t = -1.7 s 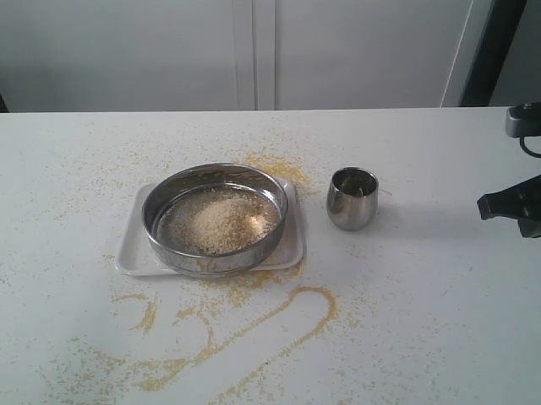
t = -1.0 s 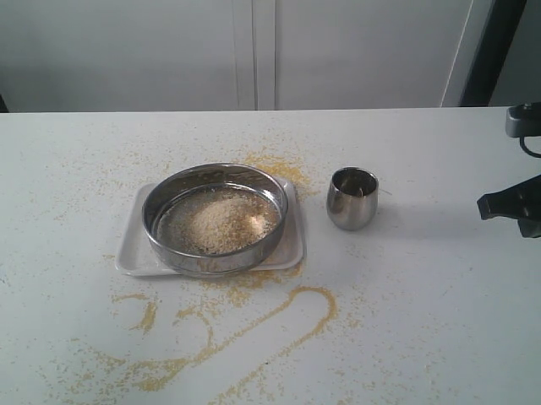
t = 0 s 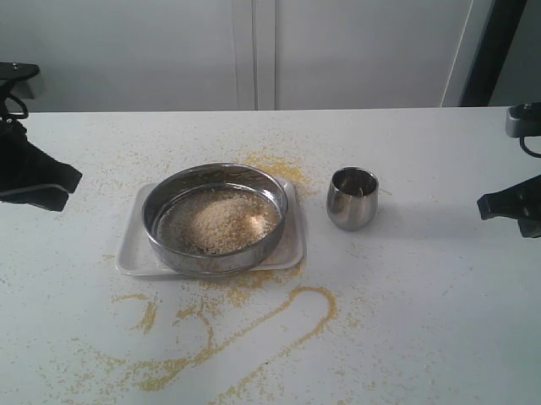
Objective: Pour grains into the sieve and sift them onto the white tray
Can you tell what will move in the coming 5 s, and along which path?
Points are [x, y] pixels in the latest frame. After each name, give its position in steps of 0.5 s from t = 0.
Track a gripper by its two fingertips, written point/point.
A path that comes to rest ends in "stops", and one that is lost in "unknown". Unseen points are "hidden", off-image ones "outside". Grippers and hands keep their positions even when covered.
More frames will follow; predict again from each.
round metal sieve: [215, 219] [215, 219] [215, 219] [215, 219] [215, 219] [215, 222] [216, 228] [210, 212] [202, 200] [185, 204] [173, 207]
robot's left gripper: [61, 196]/[64, 196] [111, 184]/[151, 187] [137, 183]/[172, 184] [141, 197]/[175, 198] [151, 202]/[180, 205] [166, 201]/[173, 202] [166, 203]/[172, 204] [137, 178]/[144, 178] [149, 178]/[157, 177] [139, 182]/[146, 182] [141, 183]/[148, 183]

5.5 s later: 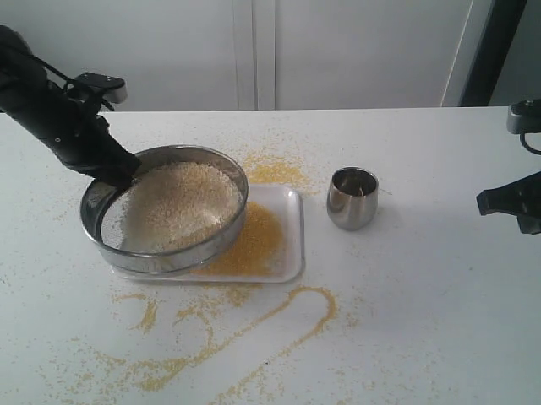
round metal sieve: [165, 211] [179, 199] [180, 192] [178, 180] [197, 195] [189, 192] [180, 188] [176, 191] [168, 196] [155, 192] [158, 189]
robot's left gripper: [125, 177]/[131, 179] [121, 170]/[128, 171] [123, 167]/[131, 167] [126, 170]/[133, 169] [152, 176]/[159, 178] [150, 181]/[157, 180] [140, 182]/[147, 182] [125, 170]/[132, 171] [119, 180]/[127, 180] [112, 187]/[119, 189] [95, 176]/[103, 176]

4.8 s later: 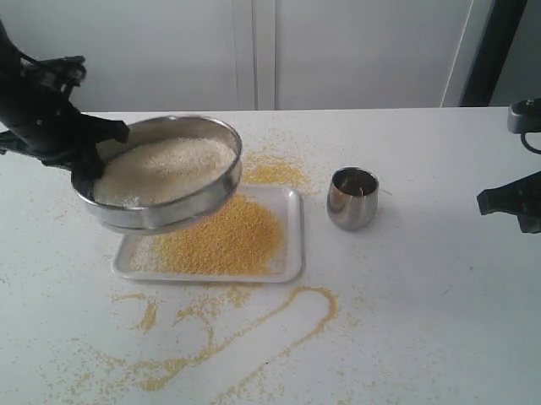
round metal sieve: [157, 175] [157, 194] [149, 164] [171, 176] [164, 180] [150, 182] [136, 184] [159, 213] [123, 175] [144, 178] [154, 189]
robot's left gripper: [98, 164]/[106, 163] [102, 169]/[110, 168] [122, 161]/[129, 161] [92, 162]/[99, 161] [108, 162]/[116, 162] [90, 184]/[99, 185] [96, 183]/[104, 182] [75, 170]/[82, 169] [77, 162]/[85, 161] [117, 179]/[124, 180] [119, 172]/[127, 172]

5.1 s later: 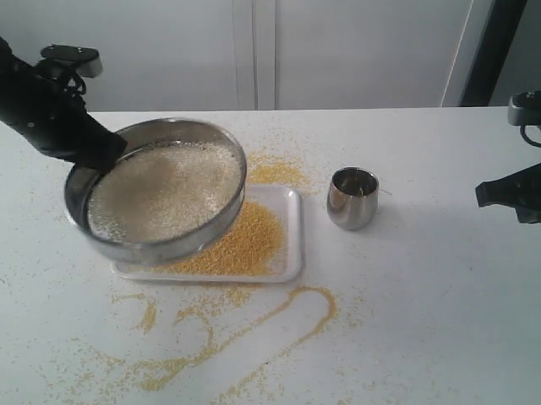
round metal sieve: [156, 192] [168, 207] [162, 205] [156, 205] [156, 207] [156, 209] [158, 225] [135, 221] [78, 202] [37, 235] [15, 249]
robot's left gripper: [113, 162]/[120, 163] [121, 170]/[128, 170] [128, 166]/[134, 168] [119, 175]/[125, 178] [122, 174]/[129, 176] [107, 188]/[114, 188] [113, 189]/[120, 190] [80, 179]/[88, 179] outside/[6, 191] outside outside

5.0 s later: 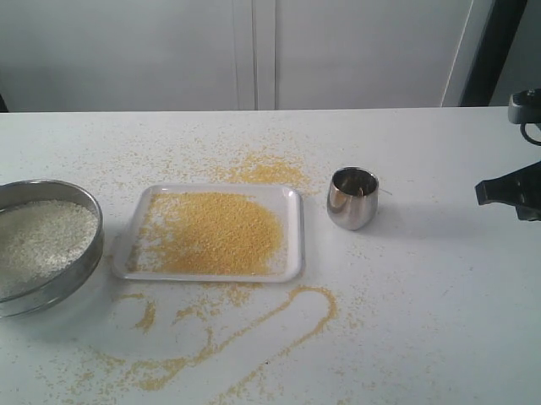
round metal sieve: [15, 249] [18, 251] [85, 275] [164, 327] [194, 340] [201, 333] stops
robot's left gripper: outside outside [11, 248]/[20, 248] [112, 275]/[119, 277] [142, 293]/[150, 296] [145, 289]/[153, 291] [122, 293]/[174, 304] [119, 284]/[169, 295] [77, 283]/[80, 284] [14, 256]/[18, 256] outside

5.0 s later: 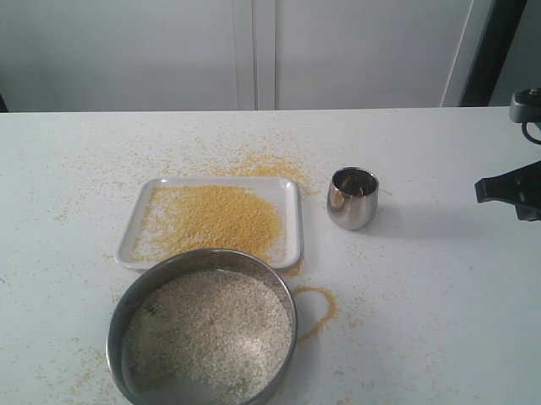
robot's right gripper: [522, 212]/[522, 212] [522, 212]/[522, 212] [522, 212]/[522, 212] [522, 212]/[522, 212] [522, 212]/[522, 212] [522, 212]/[522, 212] [522, 212]/[522, 212] [522, 212]/[522, 212] [522, 212]/[522, 212] [521, 214]/[521, 214] outside

